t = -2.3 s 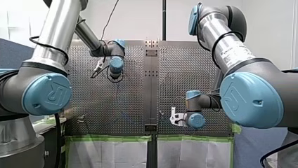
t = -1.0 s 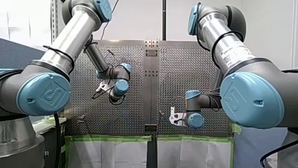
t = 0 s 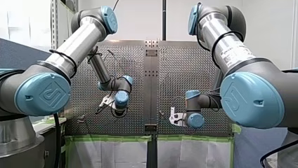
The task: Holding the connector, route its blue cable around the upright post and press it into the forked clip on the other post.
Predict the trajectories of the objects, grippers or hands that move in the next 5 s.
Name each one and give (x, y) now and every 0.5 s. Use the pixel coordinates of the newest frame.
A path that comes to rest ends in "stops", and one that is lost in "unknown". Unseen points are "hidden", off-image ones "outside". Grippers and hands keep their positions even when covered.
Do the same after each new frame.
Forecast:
thin blue cable with connector: (141, 123) (141, 123) (141, 123) (141, 123) (141, 122) (141, 121) (142, 120) (143, 118) stops
robot's left gripper: (120, 113) (122, 118) (131, 120) (135, 120) (141, 124) (147, 122) (147, 120) (147, 120) (148, 118) stops

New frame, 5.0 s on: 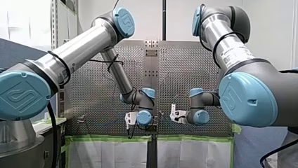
robot's left gripper: (147, 117) (148, 117) (149, 117) (151, 116) (152, 121) (152, 121) (153, 119) (154, 118) stops
robot's right gripper: (178, 117) (178, 118) (180, 118) (182, 117) (185, 117) (186, 116) (188, 115) stops

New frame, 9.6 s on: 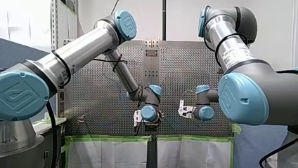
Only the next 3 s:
robot's left gripper: (157, 118) (157, 118) (157, 111) (156, 104) (153, 96) (149, 92) (145, 88)

